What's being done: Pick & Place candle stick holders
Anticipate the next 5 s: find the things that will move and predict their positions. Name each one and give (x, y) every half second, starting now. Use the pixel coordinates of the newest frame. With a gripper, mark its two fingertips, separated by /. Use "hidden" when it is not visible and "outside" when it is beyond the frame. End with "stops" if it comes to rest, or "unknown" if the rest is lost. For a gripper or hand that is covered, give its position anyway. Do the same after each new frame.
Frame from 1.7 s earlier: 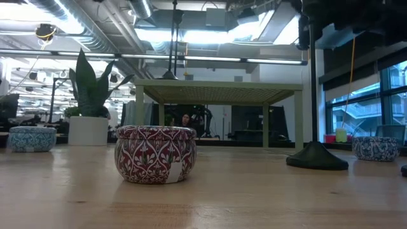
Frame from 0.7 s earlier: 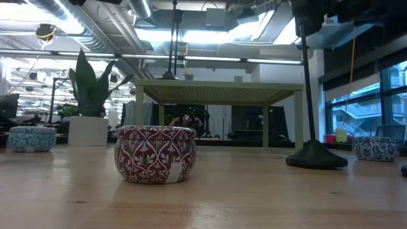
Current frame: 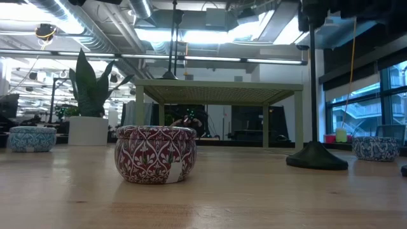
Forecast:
black candlestick holder: (315, 90) (314, 90) (312, 90) (300, 63) (273, 34) (229, 10) (209, 42) (205, 53) stops
robot's right gripper: outside outside/(290, 7) (308, 7)/(288, 19) outside/(287, 6) outside outside outside/(204, 3) (200, 15)/(201, 19) (200, 17)/(201, 21) (199, 16)/(201, 21) (199, 11)/(201, 19)

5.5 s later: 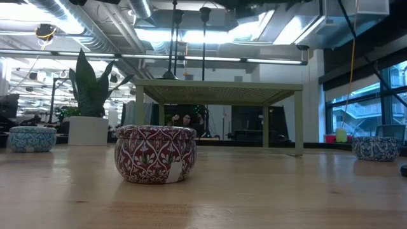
tall black candlestick holder: (404, 170) (404, 170) (404, 170) (404, 170) (404, 170) hidden (249, 38) (236, 35) (218, 32) (213, 38) (210, 40)
robot's right gripper: outside outside outside outside outside/(392, 2) outside outside outside outside outside outside/(196, 3)

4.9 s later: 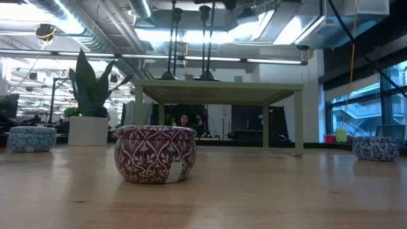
robot's left gripper: outside outside outside outside outside outside outside (135, 1)/outside (104, 51)/(100, 44) (58, 77)/(55, 72) (36, 98)/(47, 97)
robot's right gripper: outside/(195, 3) outside/(197, 4) outside outside outside outside (321, 18)/(312, 26) outside/(278, 5) outside/(274, 8) (284, 5)/(269, 22) (287, 11)/(270, 27)

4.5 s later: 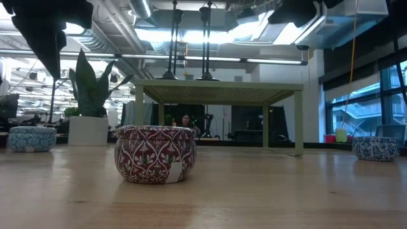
light blue patterned tin: (32, 139) (32, 139) (33, 139) (33, 135) (33, 136) (33, 140) (33, 140) (37, 139) (40, 140) (44, 140) (47, 141)
robot's left gripper: (58, 77)/(55, 72) (36, 98)/(47, 97) (33, 106)/(49, 107) (31, 126)/(49, 127) (31, 131)/(50, 130) (37, 123)/(57, 118) (32, 122)/(52, 118) (31, 128)/(52, 123) (29, 128)/(49, 123) (36, 132)/(54, 128) (46, 132)/(55, 127)
robot's right gripper: (284, 5)/(269, 22) (287, 11)/(270, 27) stops

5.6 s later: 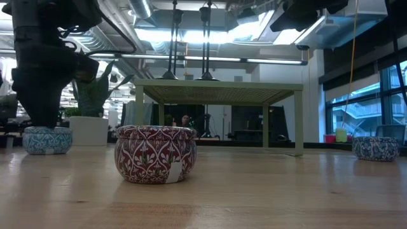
light blue patterned tin: (48, 141) (48, 141) (48, 141) (48, 141) (52, 138) (79, 113) (115, 57) (129, 32) (127, 21) stops
robot's left gripper: (46, 132)/(52, 127) (46, 132)/(51, 127) (49, 132)/(56, 127) (44, 139)/(52, 138) (48, 141)/(56, 139) (74, 131)/(80, 111) (119, 74)/(120, 31) (130, 58)/(128, 10) (133, 42)/outside stops
robot's right gripper: (288, 15)/(272, 30) (289, 15)/(272, 30) (289, 15)/(272, 30) (289, 16)/(272, 31) (289, 16)/(272, 30) (285, 13)/(269, 29) (214, 28)/(203, 23) (153, 23)/(151, 14) (140, 23)/(135, 7) (139, 16)/(135, 5) (141, 20)/(136, 9)

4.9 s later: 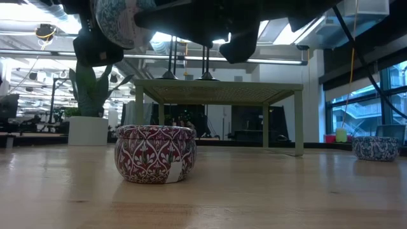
light blue patterned tin: (125, 18) (128, 23) (172, 23) (229, 22) (233, 55) (232, 76) (228, 81) (226, 80) (225, 80) (232, 81) (232, 81)
robot's left gripper: (132, 43)/outside (139, 42)/outside (135, 43)/outside (141, 47)/outside stops
robot's right gripper: (141, 19)/(135, 8) (145, 30)/(137, 18) (174, 18)/(168, 6) (257, 26)/(254, 17) (248, 70)/(247, 61) (232, 75)/(232, 69) (229, 87)/(229, 79) (228, 89)/(228, 81) (232, 90)/(231, 80) (244, 85)/(242, 73) (247, 76)/(246, 69)

